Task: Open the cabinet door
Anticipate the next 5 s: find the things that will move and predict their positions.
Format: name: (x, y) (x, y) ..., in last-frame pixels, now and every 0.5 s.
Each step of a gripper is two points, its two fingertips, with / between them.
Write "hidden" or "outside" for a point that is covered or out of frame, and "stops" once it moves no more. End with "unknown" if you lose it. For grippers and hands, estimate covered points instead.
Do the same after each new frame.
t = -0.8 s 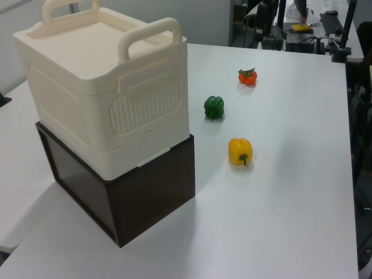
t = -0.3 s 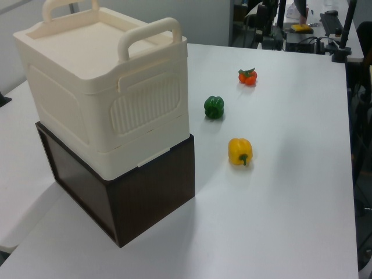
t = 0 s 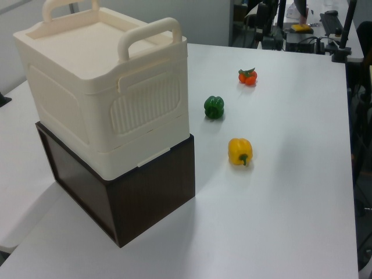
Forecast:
cream cabinet door: hidden hidden hidden hidden hidden hidden hidden hidden hidden (167, 68) (173, 62)
gripper: (267, 32)/(260, 40) (256, 33)/(259, 43) (238, 35)/(251, 44) (221, 47)/(230, 53) (200, 58)/(207, 64) (188, 66)/(194, 72) (178, 72)/(183, 78) (177, 73)/(180, 76) (178, 73)/(181, 76) (195, 64)/(198, 66) (206, 55)/(208, 56)

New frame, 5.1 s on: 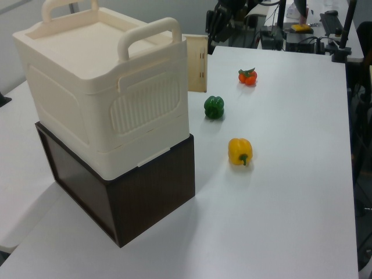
cream cabinet door: (174, 61) (175, 55) (173, 52) (173, 52) (173, 52) (173, 52) (171, 50) (165, 46) (163, 45) (164, 45) (166, 46)
gripper: (208, 53)/(209, 53) (209, 44)/(210, 44) (197, 34)/(197, 35) (202, 32)/(202, 33) (225, 36)/(226, 37) (208, 39)/(209, 39) (201, 34)/(201, 35) (197, 23)/(197, 24) (241, 30)/(246, 34) (265, 26)/(269, 33) (275, 22)/(270, 27)

